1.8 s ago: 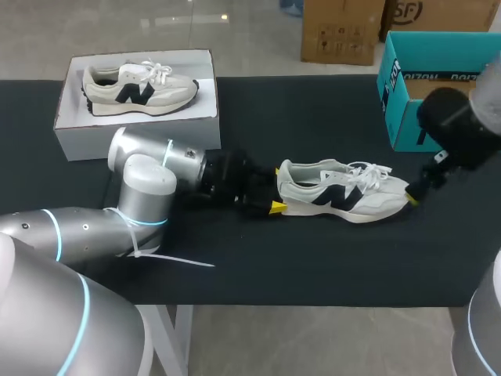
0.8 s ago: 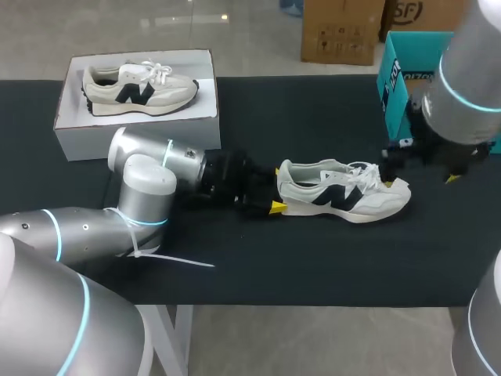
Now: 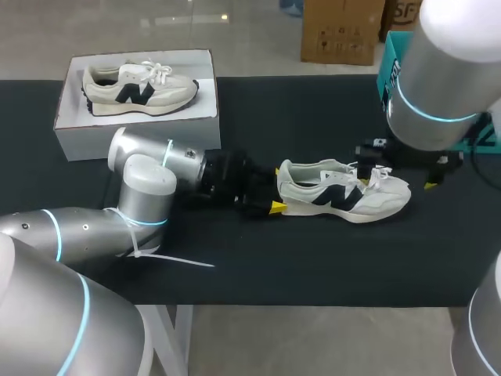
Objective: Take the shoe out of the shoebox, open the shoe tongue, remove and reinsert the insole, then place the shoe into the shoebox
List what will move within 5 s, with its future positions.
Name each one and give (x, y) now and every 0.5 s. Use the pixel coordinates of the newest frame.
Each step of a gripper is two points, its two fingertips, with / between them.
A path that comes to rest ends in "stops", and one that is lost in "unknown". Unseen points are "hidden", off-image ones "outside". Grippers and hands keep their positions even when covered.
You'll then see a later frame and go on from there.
robot's right gripper: (368, 182)/(418, 185) (337, 188)/(384, 194) (308, 177)/(352, 186) (287, 168)/(329, 172) (286, 166)/(324, 169) (307, 164)/(345, 166) (312, 173)/(350, 172) (317, 182)/(353, 178) (322, 183)/(358, 176) (327, 183)/(362, 176) (345, 174)/(354, 172)

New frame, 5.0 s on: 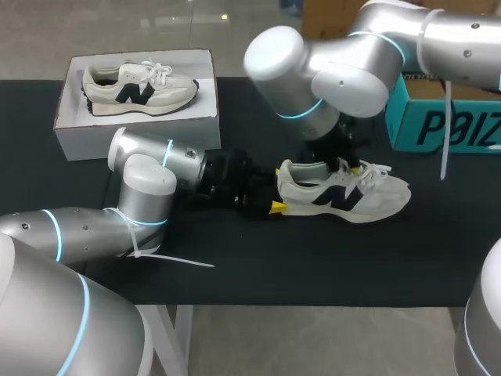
robot's right gripper: (345, 174)/(354, 172) (360, 168)/(368, 167) (361, 170)/(364, 170) (370, 168)/(371, 168) (388, 166)/(389, 167) (382, 163)/(395, 166) (345, 164)/(387, 168) (332, 199)/(374, 190) (341, 207)/(366, 190) (319, 215)/(326, 200) (300, 208)/(300, 208)

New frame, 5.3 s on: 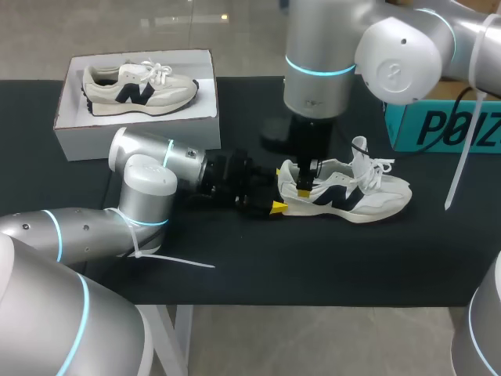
robot's right gripper: (303, 198)/(303, 197) (303, 195)/(303, 195) (309, 186)/(309, 186) (321, 171)/(321, 171) (321, 172)/(321, 172) (331, 171)/(331, 171) (331, 177)/(331, 177) (333, 180)/(333, 177) (332, 187)/(332, 179) (330, 198)/(330, 195) (332, 197)/(332, 197)

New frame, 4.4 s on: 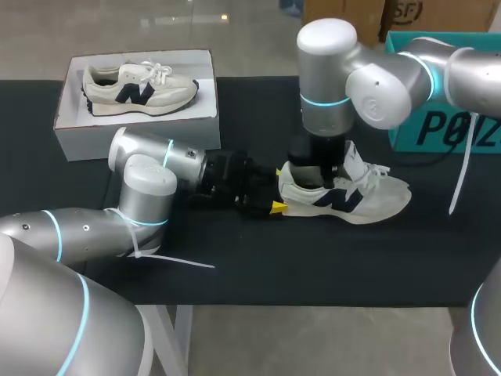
black insole: (344, 200) (345, 197) (345, 195) (346, 192) (351, 188) (350, 184) (337, 178) (323, 167) (304, 149) (298, 115) (297, 100)
robot's right gripper: (330, 199)/(330, 193) (332, 199)/(333, 198) (332, 189)/(332, 189) (334, 179)/(334, 179) (350, 177)/(350, 177) (349, 168)/(349, 167) (327, 169)/(327, 168) (311, 159)/(311, 159) (290, 139)/(291, 138) (282, 100)/(282, 99) (284, 88)/(284, 87)

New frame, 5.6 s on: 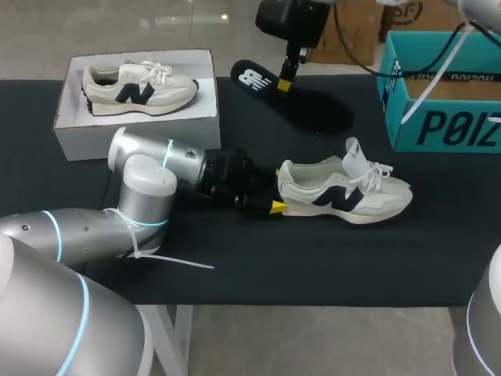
black insole: (297, 99) (304, 105) (315, 121) (312, 117) (322, 124) (331, 131) (348, 105) (352, 77) (351, 71) stops
robot's left gripper: (288, 185)/(286, 208) (288, 185)/(286, 208) (288, 185)/(286, 208) (288, 185)/(286, 208) (288, 185)/(286, 208) (288, 185)/(286, 208) (288, 185)/(286, 208) (288, 185)/(286, 208) (288, 186)/(286, 209) (284, 183)/(284, 214) (272, 174)/(268, 205)
robot's right gripper: (283, 89)/(283, 88) (294, 93)/(294, 92) (310, 110)/(310, 109) (310, 107)/(310, 106) (325, 110)/(326, 110) (336, 125)/(337, 124) (351, 96)/(351, 96) (358, 63)/(359, 63) (354, 59)/(355, 58) stops

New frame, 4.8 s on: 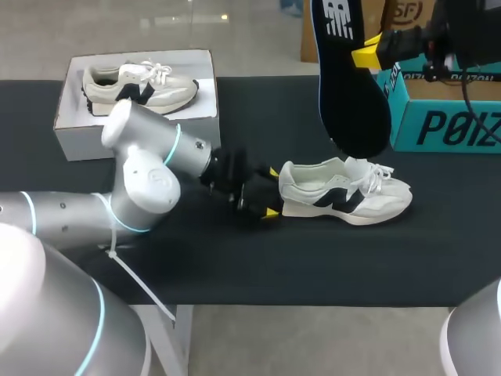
black insole: (350, 70) (350, 70) (350, 70) (356, 64) (378, 57) (384, 60) stops
robot's left gripper: (279, 183)/(277, 214) (272, 156)/(268, 187) (282, 145)/(274, 174) (288, 144)/(280, 173) (289, 144)/(281, 173) (292, 144)/(284, 172) (315, 142)/(308, 172) (323, 156)/(317, 184) (322, 167)/(319, 181) (319, 174)/(318, 175) (320, 174)/(319, 175)
robot's right gripper: (354, 59)/(354, 58) (354, 59)/(354, 58) (354, 59)/(355, 58) (356, 54)/(357, 53) (391, 42)/(391, 41) (387, 48)/(388, 47) stops

